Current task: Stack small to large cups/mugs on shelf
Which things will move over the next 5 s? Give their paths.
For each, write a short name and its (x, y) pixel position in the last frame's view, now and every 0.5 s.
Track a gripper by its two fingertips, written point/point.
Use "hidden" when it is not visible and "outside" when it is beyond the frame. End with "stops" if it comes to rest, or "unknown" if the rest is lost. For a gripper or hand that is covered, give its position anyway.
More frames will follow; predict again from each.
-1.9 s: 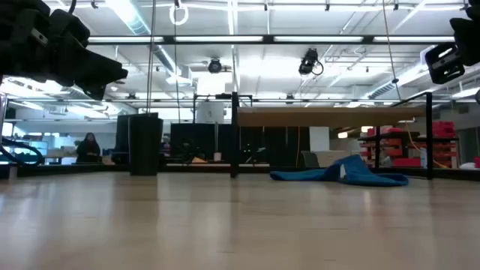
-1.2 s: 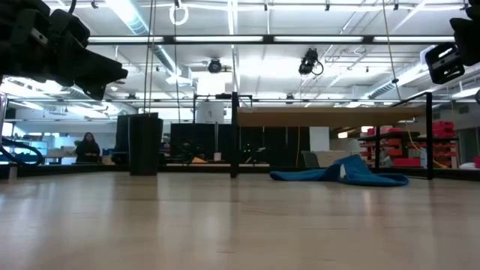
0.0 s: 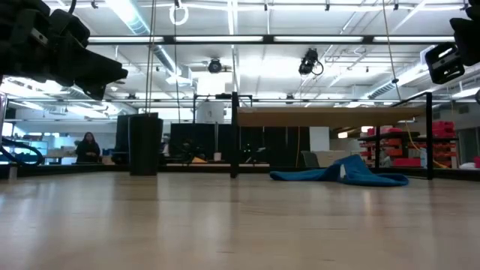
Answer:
robot's left gripper: (127, 75)/(121, 69) (127, 75)/(121, 69) (127, 75)/(121, 69) (127, 73)/(121, 67) (121, 5)/outside outside outside outside outside outside outside
robot's right gripper: outside/(467, 10) outside/(467, 10) outside/(467, 11) outside/(467, 9) outside outside outside outside outside outside outside

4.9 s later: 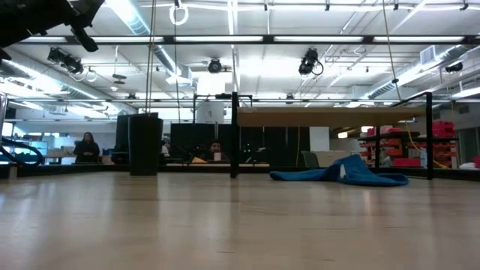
robot's left gripper: outside outside (117, 0)/outside (120, 5)/outside (120, 5)/outside (122, 7)/outside (123, 9)/outside (123, 10)/outside (124, 13)/(120, 1) stops
robot's right gripper: outside outside outside outside outside outside outside (468, 99)/(468, 99) (474, 120)/(474, 120) (472, 120)/(474, 120) (471, 103)/(474, 104)

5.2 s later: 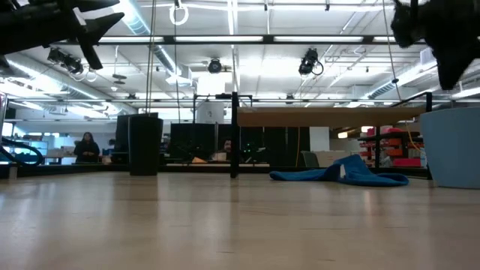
robot's left gripper: (124, 13)/(120, 2) outside outside outside outside outside (155, 11)/(157, 9) (133, 62)/(136, 61) (148, 79)/(151, 78) (139, 110)/(143, 109) (140, 112)/(147, 111)
robot's right gripper: (457, 78)/(460, 81) outside outside outside outside outside stops

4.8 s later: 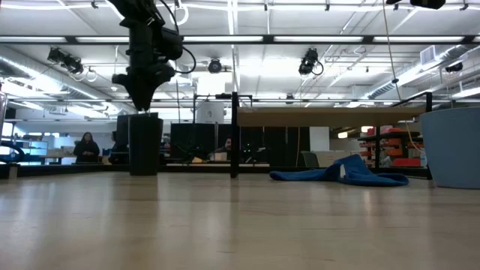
tall black cup: (145, 146) (145, 146) (144, 146) (144, 135) (165, 117) (200, 102) (236, 86) (255, 89) (263, 103) (271, 117) (262, 130)
robot's left gripper: (140, 112)/(146, 111) (133, 121)/(140, 121) (130, 130)/(136, 129) (136, 127)/(136, 127) (162, 63)/(162, 63) (206, 15)/(206, 14) (230, 58)/(230, 58) (252, 88)/(252, 88) (267, 92)/(267, 92) (257, 99)/(257, 99) (252, 107)/(253, 107)

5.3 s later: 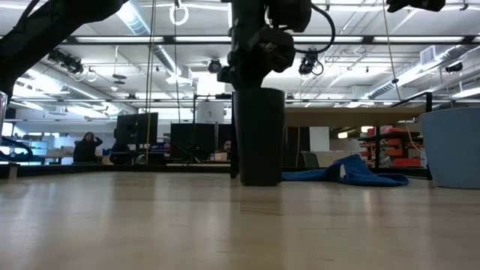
clear glass mug: (1, 124) (1, 124) (1, 124) (1, 124) (1, 124) (1, 124) (1, 124) (1, 124) (1, 124) (3, 123) (11, 118)
robot's left gripper: (250, 114)/(250, 113) (252, 114)/(253, 114) (251, 114)/(256, 111) (234, 67)/(240, 60) outside outside outside outside outside outside outside

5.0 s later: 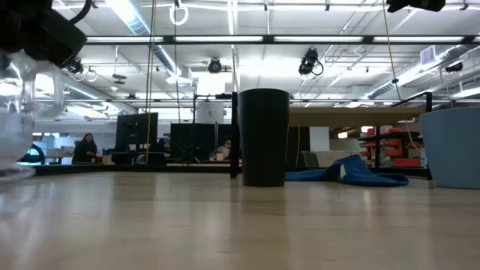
clear glass mug: (11, 118) (149, 2) hidden (304, 13) (330, 68) (346, 92) (353, 106) (347, 129) (341, 141) (347, 144) (352, 148)
robot's left gripper: outside outside outside (273, 7)/(273, 7) (296, 80)/(296, 80) (309, 93)/(310, 92) (317, 106)/(318, 106) (313, 125)/(313, 125) (306, 136)/(308, 136) (318, 133)/(322, 131) (327, 127)/(338, 119)
robot's right gripper: outside outside/(401, 1) (414, 6)/(416, 13) (426, 16)/(429, 21) (426, 16)/(429, 21) (420, 13)/(422, 19) (416, 14)/(419, 19) stops

